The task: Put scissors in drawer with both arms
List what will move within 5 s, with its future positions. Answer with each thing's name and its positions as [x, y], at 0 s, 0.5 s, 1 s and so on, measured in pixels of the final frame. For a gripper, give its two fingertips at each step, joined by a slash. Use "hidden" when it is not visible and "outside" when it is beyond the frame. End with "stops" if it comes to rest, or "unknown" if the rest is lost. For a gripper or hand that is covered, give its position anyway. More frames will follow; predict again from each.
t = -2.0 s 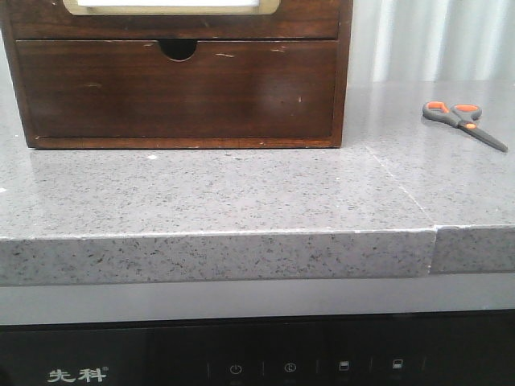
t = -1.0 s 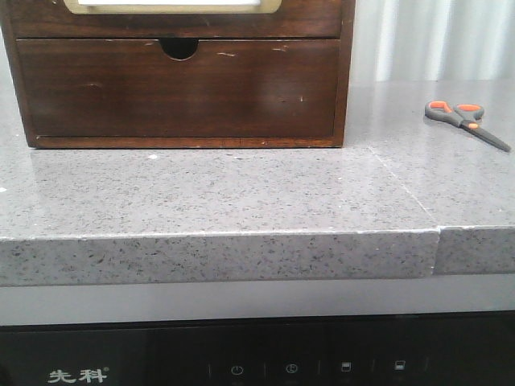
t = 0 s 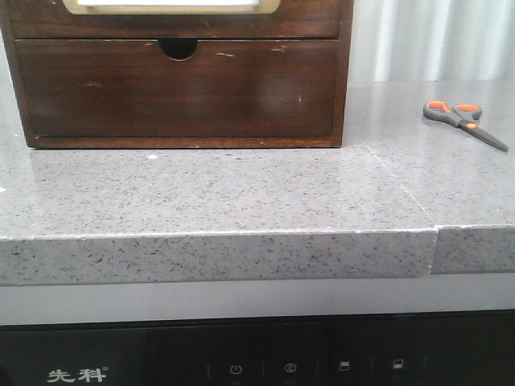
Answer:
wooden drawer with white handle: [175, 14] [175, 14] [175, 14] [175, 14] [175, 14] [175, 14] [175, 14] [178, 17] [181, 21] [184, 28] [185, 30]
left gripper: outside outside outside outside [69, 54]/[64, 51] [106, 46]/[95, 12] [124, 25]/[117, 0] [96, 19]/[91, 0] [62, 28]/[56, 3] [44, 49]/[37, 4] outside

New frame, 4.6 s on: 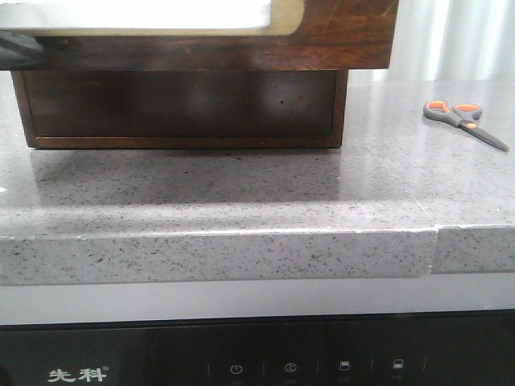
right gripper: outside outside outside outside outside outside outside [509, 86]/[513, 84] [498, 102]/[511, 100] [484, 124]/[506, 121] [478, 138]/[499, 135]

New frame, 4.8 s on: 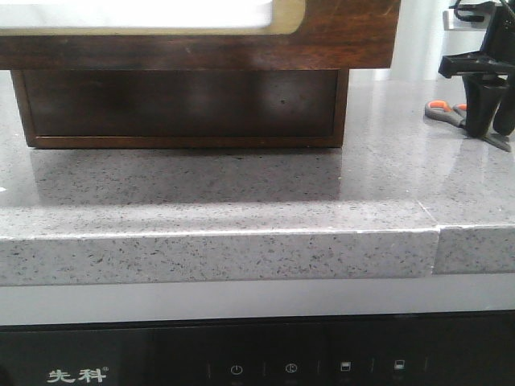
grey and orange scissors: [462, 121] [463, 119] [465, 81] hidden hidden hidden hidden hidden hidden hidden hidden
right gripper: [476, 138]/[503, 134] [483, 137]/[493, 135] [488, 94]/[500, 95] outside outside outside outside outside outside outside outside

